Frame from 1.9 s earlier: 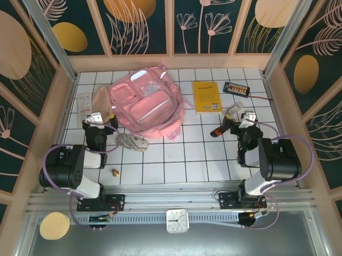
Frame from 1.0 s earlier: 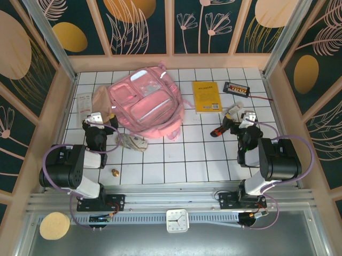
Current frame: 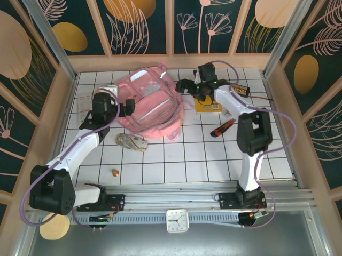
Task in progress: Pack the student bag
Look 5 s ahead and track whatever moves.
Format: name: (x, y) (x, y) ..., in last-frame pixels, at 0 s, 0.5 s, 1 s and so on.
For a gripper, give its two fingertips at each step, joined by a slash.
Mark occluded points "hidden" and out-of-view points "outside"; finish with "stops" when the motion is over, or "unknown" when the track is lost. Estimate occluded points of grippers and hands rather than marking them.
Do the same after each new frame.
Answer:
pink backpack: (147, 102) (147, 102) (146, 103) (144, 106) (142, 112) (141, 111) (139, 110) (137, 109) stops
patterned fabric pouch: (132, 142) (132, 142) (132, 143) (130, 144) (125, 150) (124, 148) (122, 146) stops
robot's left gripper: (111, 100)/(130, 100) (155, 112)/(168, 120) (174, 112)/(183, 119) (172, 124)/(173, 124) (165, 133)/(166, 134) (160, 124)/(161, 125) (152, 116)/(153, 118) (152, 116)/(153, 117) (150, 116)/(151, 117) stops
robot's right gripper: (178, 89)/(193, 95) (179, 96)/(192, 102) (195, 90)/(208, 99) (195, 91)/(207, 98) (186, 99)/(196, 103) (179, 103)/(186, 105) (178, 101)/(181, 96) (169, 102)/(171, 96) (167, 97)/(169, 91) (167, 101)/(168, 97) (167, 99)/(168, 96)

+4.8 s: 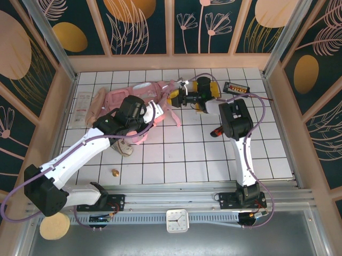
pink backpack: (136, 110) (135, 110) (134, 111) (132, 112) (131, 112) (131, 111) stops
robot's left gripper: (149, 116)/(150, 117) (148, 116)/(149, 117) (147, 118)/(148, 120) (145, 120)/(146, 121) (143, 120)/(144, 121) (142, 120)/(143, 121) (139, 111)/(140, 112) stops
robot's right gripper: (167, 101)/(169, 96) (167, 97)/(167, 96) (167, 101)/(168, 97) (166, 99)/(167, 96) (165, 100)/(165, 96) (166, 100)/(166, 97) (175, 94)/(180, 93) (171, 92)/(175, 90) (163, 101)/(165, 96) (162, 102)/(163, 98) (160, 100)/(161, 98)

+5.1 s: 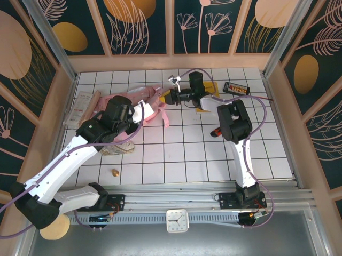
pink backpack: (128, 111) (126, 112) (130, 112) (138, 116) (147, 117) (149, 117) (149, 117) (151, 115) (154, 112) (155, 109) (157, 106)
beige cloth: (90, 108) (88, 109) (90, 109) (93, 113) (97, 115) (98, 115) (98, 115) (99, 116) stops
robot's left gripper: (138, 112)/(138, 113) (137, 114)/(138, 115) (145, 116)/(146, 117) (161, 112)/(168, 121) (154, 108)/(164, 116) (159, 120)/(168, 128) (163, 125)/(171, 132) (170, 121)/(170, 122) (172, 111)/(173, 111) (177, 103)/(177, 103) (179, 98)/(179, 98)
robot's right gripper: (160, 100)/(160, 98) (158, 101)/(158, 101) (163, 107)/(163, 107) (176, 121)/(176, 121) (191, 118)/(191, 117) (190, 119)/(190, 119) (191, 119)/(191, 119) (192, 119)/(192, 119) (194, 123)/(195, 123) (186, 136)/(186, 136) (172, 140)/(172, 140)

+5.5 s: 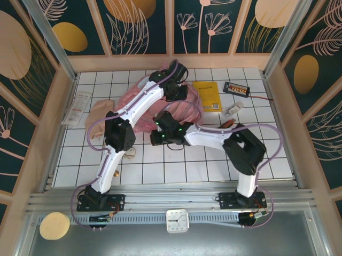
pink backpack: (159, 104) (161, 105) (162, 106) (163, 110) (154, 113) (149, 113) stops
yellow book: (207, 97) (207, 97) (208, 97) (208, 97) (208, 97) (208, 97) (208, 97) (206, 97) (205, 97) (207, 93) (210, 90)
beige cloth: (100, 118) (100, 118) (100, 117) (102, 116) (95, 117) (92, 118) stops
robot's left gripper: (182, 98)/(182, 98) (182, 97)/(182, 97) (178, 92)/(178, 92) (172, 94)/(172, 94) (156, 103)/(165, 104) (187, 85)/(201, 80) (190, 98)/(200, 92) (191, 104)/(199, 100) (192, 104)/(193, 103) (196, 97)/(196, 97) (201, 86)/(201, 86)
robot's right gripper: (152, 140)/(153, 140) (134, 137)/(141, 136) (154, 130)/(163, 128) (200, 105)/(209, 111) (212, 100)/(221, 105) (219, 94)/(227, 99) (215, 95)/(222, 100) (211, 96)/(218, 100) (212, 97)/(216, 100) (215, 91)/(221, 96) (216, 97)/(221, 103)

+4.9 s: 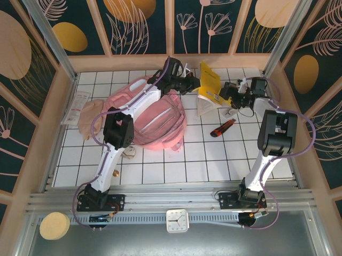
yellow book: (211, 89) (207, 93) (211, 84) (218, 87) (218, 94) (218, 97) (207, 102) (193, 118) (180, 121) (165, 113) (160, 114)
robot's left gripper: (201, 86)/(201, 86) (198, 90)/(199, 90) (190, 95)/(195, 92) (163, 103)/(181, 109) (172, 116)/(183, 123) (179, 123)/(181, 124) (179, 116)/(180, 116) (172, 98)/(172, 98) (168, 90)/(168, 90) (173, 95)/(174, 95) (174, 94)/(175, 94)
robot's right gripper: (217, 94)/(223, 100) (212, 99)/(213, 104) (212, 97)/(212, 98) (221, 97)/(222, 98) (221, 106)/(222, 107) (221, 108)/(222, 109) (217, 111)/(218, 112) (198, 122)/(199, 123) (186, 138)/(187, 139) (168, 121)/(169, 122) (162, 114)/(167, 118)

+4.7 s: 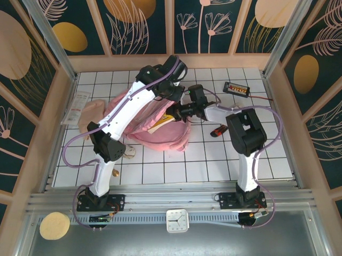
pink backpack: (150, 116) (152, 116) (154, 115) (155, 113) (154, 108) (151, 101) (150, 99) (155, 97) (158, 93) (160, 90) (162, 91)
robot's left gripper: (175, 95)/(175, 95) (177, 93)/(177, 93) (174, 90)/(191, 95) (129, 117)/(149, 111) (121, 131)/(136, 120) (129, 132)/(139, 122) (131, 127)/(137, 117) (134, 117)/(135, 117) (141, 101)/(141, 100) (145, 94)/(145, 94) (148, 94)/(148, 94)
robot's right gripper: (163, 115)/(164, 117) (169, 113)/(177, 117) (190, 113)/(203, 117) (177, 133)/(191, 141) (189, 123)/(190, 124) (186, 113)/(187, 113) (184, 104)/(184, 104) (186, 95)/(193, 104) (157, 106)/(171, 112) (150, 113)/(160, 117) (153, 109)/(160, 115)

